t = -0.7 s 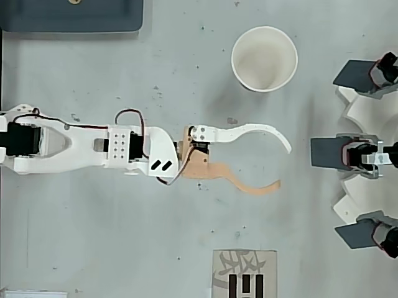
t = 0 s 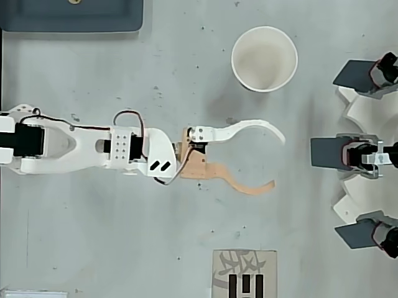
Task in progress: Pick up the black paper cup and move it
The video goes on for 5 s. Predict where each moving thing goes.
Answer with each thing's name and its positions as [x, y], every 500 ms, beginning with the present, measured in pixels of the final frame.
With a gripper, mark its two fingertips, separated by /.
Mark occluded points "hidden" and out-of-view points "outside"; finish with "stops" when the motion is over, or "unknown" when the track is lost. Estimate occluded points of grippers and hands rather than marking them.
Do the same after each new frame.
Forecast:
gripper: [259, 161]/[260, 148] [243, 162]/[244, 148] [219, 160]/[220, 142] [193, 158]/[195, 126] [180, 157]/[183, 110] [192, 135]/[189, 83] [219, 118]/[212, 64] [244, 100]/[234, 47] [261, 85]/[249, 33] [271, 72]/[257, 22] [274, 70]/[266, 39]

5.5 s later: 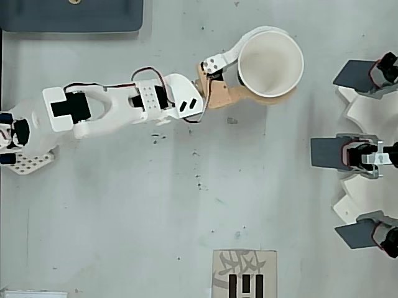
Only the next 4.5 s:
paper cup with white interior: [270, 65] [268, 67] [260, 72] [243, 93] [228, 115] [228, 137] [241, 146] [263, 149] [268, 152] [272, 156]
gripper: [275, 70]/[270, 53] [273, 71]/[271, 63] [262, 75]/[259, 67] [245, 97]/[243, 89] [229, 121]/[228, 113] [229, 140]/[229, 132] [243, 151]/[243, 142] [266, 153]/[266, 144] [273, 159]/[274, 151] [273, 159]/[273, 151]

